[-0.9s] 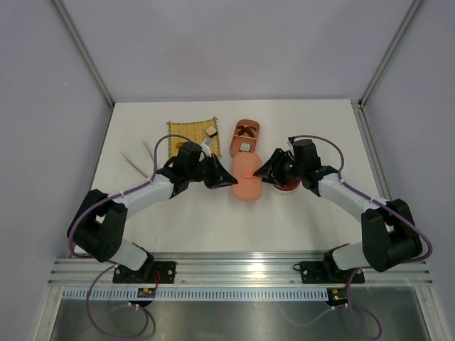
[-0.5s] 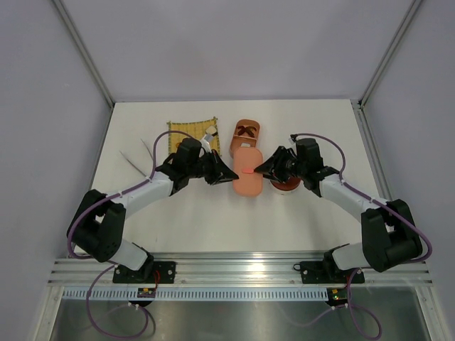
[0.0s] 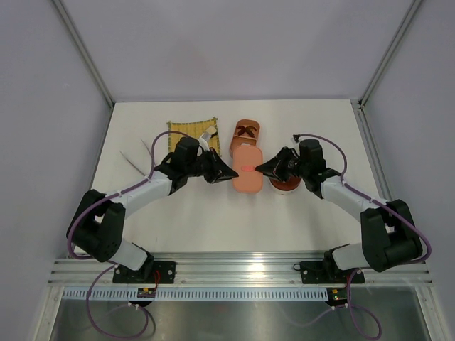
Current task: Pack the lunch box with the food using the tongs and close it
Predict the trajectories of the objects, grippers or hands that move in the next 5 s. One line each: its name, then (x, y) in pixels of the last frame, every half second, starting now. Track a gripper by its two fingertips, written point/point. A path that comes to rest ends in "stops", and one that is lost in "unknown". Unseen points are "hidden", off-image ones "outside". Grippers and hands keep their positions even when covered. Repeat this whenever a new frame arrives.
pink lunch box lid: (247, 169) (247, 160) (244, 139) (247, 129) (246, 131) (245, 135) (245, 137) (249, 139) (256, 141) stops
pink lunch box with food: (245, 140) (245, 140) (245, 140) (245, 140) (245, 140) (245, 140) (245, 140) (249, 142) (256, 144) stops
robot's left gripper: (237, 175)/(237, 175) (224, 180)/(240, 171) (184, 169)/(202, 158) (177, 179)/(196, 168) (175, 179)/(194, 168) (173, 181)/(192, 169) (174, 182)/(193, 171) (174, 183)/(193, 171) (176, 183)/(195, 172) (178, 182)/(197, 171) (180, 182)/(198, 171)
robot's right gripper: (257, 170)/(258, 170) (258, 163)/(258, 163) (254, 133)/(254, 133) (257, 130)/(257, 130) (255, 133)/(255, 133) (255, 137)/(255, 137) (255, 140)/(255, 140) (252, 136)/(259, 143) (258, 138)/(267, 145) (263, 143)/(276, 150) (271, 147)/(272, 147)

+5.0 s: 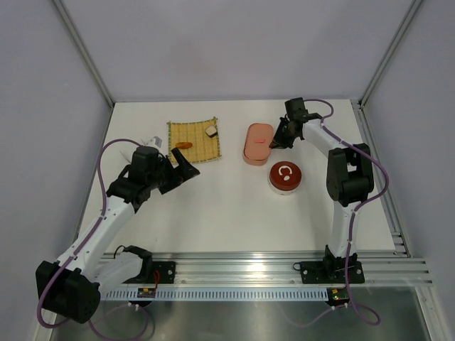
robot's right gripper: (271, 146)/(272, 147) (270, 148)/(270, 148) (268, 147)/(273, 150) (266, 139)/(276, 142) (257, 137)/(266, 139) (254, 138)/(264, 138) (252, 150)/(262, 149) (249, 140)/(260, 139) (249, 151)/(258, 151) (251, 136)/(267, 136) (266, 126)/(277, 127)

